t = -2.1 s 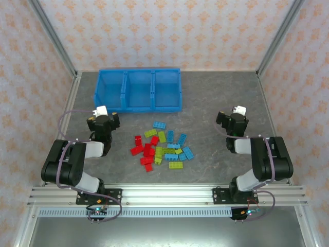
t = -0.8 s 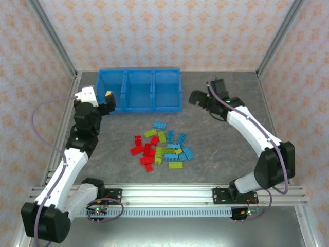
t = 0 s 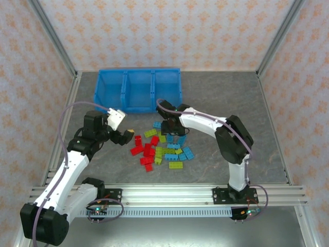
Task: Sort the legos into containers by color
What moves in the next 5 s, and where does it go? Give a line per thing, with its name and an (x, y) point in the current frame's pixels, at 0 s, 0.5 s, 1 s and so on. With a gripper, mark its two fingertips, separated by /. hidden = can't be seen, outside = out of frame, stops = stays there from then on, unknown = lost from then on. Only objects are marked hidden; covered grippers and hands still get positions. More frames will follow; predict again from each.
blue lego brick: (170, 136) (172, 130) hidden hidden hidden (167, 101) stops
robot's left gripper: (117, 119)/(132, 131) (117, 119)/(132, 130) (112, 116)/(129, 124) (110, 115)/(128, 123) (109, 114)/(127, 117) (128, 136)/(141, 133) (135, 144)/(142, 142) (138, 124)/(143, 123) (146, 88)/(151, 87) (139, 86)/(145, 85) (136, 88)/(143, 87)
robot's right gripper: (166, 132)/(178, 132) (170, 134)/(174, 134) (160, 90)/(165, 89) (160, 97)/(167, 96) (166, 88)/(174, 88) (172, 112)/(189, 111) (173, 121)/(189, 121) (170, 119)/(186, 119) (169, 115)/(185, 115) (171, 115)/(187, 115) (173, 114)/(189, 114)

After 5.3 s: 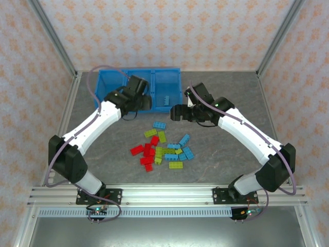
green lego brick: (151, 133) (151, 133) hidden hidden (147, 97) hidden hidden (117, 94) stops
robot's left gripper: (140, 102)/(148, 102) (138, 127)/(147, 132) (142, 131)/(151, 137) (147, 133)/(151, 136) (148, 128)/(152, 130) (125, 84)/(129, 85) (112, 87)/(116, 87) (110, 89)/(117, 88) (116, 81)/(123, 81) (129, 113)/(139, 118) (128, 118)/(141, 127)
robot's right gripper: (174, 115)/(190, 115) (174, 115)/(191, 116) (174, 115)/(191, 116) (175, 115)/(191, 116) (174, 115)/(191, 116) (174, 115)/(191, 115) (176, 115)/(192, 116) (176, 115)/(192, 116) (175, 115)/(192, 115) (160, 124)/(175, 121) (157, 128)/(167, 124)

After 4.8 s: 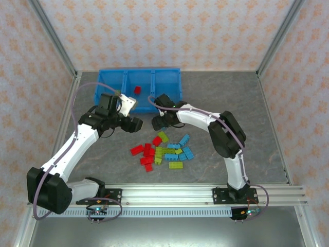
blue lego brick: (160, 124) (159, 123) (157, 109) (156, 93) hidden (175, 102) stops
robot's left gripper: (129, 115)/(141, 122) (127, 118)/(141, 129) (126, 117)/(140, 128) (124, 114)/(139, 125) (124, 115)/(139, 125) (129, 114)/(143, 119) (152, 133)/(162, 139) (153, 138)/(160, 143) (155, 138)/(159, 140) (138, 84)/(143, 84) (137, 90)/(144, 90)
robot's right gripper: (157, 126)/(169, 121) (160, 128)/(164, 126) (160, 116)/(164, 115) (161, 99)/(165, 98) (163, 98)/(169, 98) (168, 90)/(179, 90) (179, 107)/(194, 106) (180, 110)/(196, 109) (179, 112)/(195, 111) (173, 117)/(187, 116) (176, 117)/(190, 116)

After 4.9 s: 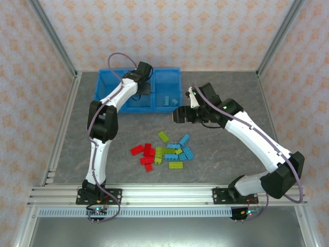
green lego brick: (163, 136) (164, 137) (164, 137) (164, 137) (163, 136) hidden hidden (109, 89) (110, 93) (111, 97) hidden
robot's left gripper: (138, 90)/(144, 90) (136, 86)/(143, 85) (154, 130)/(163, 127) (159, 140)/(169, 136) (160, 139)/(165, 137) (156, 116)/(160, 115) (118, 77)/(122, 76) (105, 88)/(111, 86) (106, 85)/(112, 83) (126, 84)/(133, 85) (138, 107)/(145, 114)
robot's right gripper: (176, 117)/(190, 116) (178, 115)/(193, 114) (183, 113)/(198, 113) (184, 114)/(200, 113) (184, 113)/(200, 113) (181, 114)/(197, 113) (180, 115)/(196, 114) (182, 115)/(198, 114) (183, 114)/(198, 114) (181, 128)/(195, 132) (178, 142)/(190, 144)

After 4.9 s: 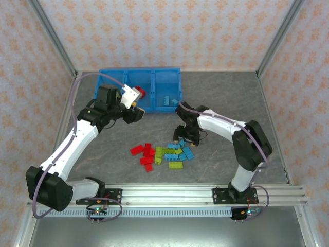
blue lego brick: (184, 139) (187, 141) hidden hidden (161, 102) stops
red lego brick: (147, 150) (147, 150) (147, 150) (147, 150) (147, 150) (147, 150) (147, 150) (147, 150) (147, 150) (145, 118) hidden
robot's left gripper: (136, 105)/(143, 111) (149, 127)/(150, 138) (148, 120)/(153, 138) (140, 107)/(151, 123) (139, 106)/(151, 121) (140, 110)/(155, 114) (141, 142)/(154, 143) (143, 146)/(152, 147) (145, 146)/(151, 147) (144, 118)/(149, 118) (136, 79)/(141, 79)
robot's right gripper: (178, 141)/(190, 144) (185, 142)/(189, 143) (176, 110)/(179, 110) (163, 95)/(166, 94) (161, 95)/(167, 95) (179, 93)/(191, 93) (185, 109)/(200, 109) (185, 111)/(200, 112) (183, 113)/(198, 114) (176, 119)/(190, 119) (179, 116)/(193, 116)

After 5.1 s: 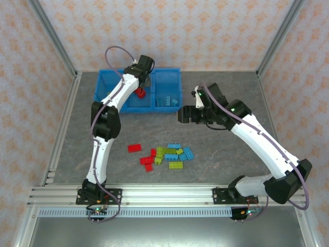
blue lego brick: (174, 146) (174, 146) (174, 146) (174, 146) (175, 145) (176, 144) hidden (165, 100) stops
robot's left gripper: (136, 83)/(142, 82) (134, 81)/(142, 79) (125, 92)/(136, 95) (130, 113)/(144, 126) (132, 115)/(145, 129) (133, 117)/(145, 131) (135, 117)/(146, 132) (134, 116)/(146, 131) (127, 112)/(143, 122) (122, 139)/(140, 136) (126, 147)/(143, 145)
robot's right gripper: (180, 116)/(194, 116) (183, 117)/(198, 117) (172, 139)/(187, 137) (168, 146)/(186, 146) (168, 147)/(182, 147) (169, 137)/(180, 137) (160, 93)/(171, 93) (159, 88)/(172, 88) (166, 80)/(181, 80) (177, 100)/(196, 98) (177, 105)/(196, 103)

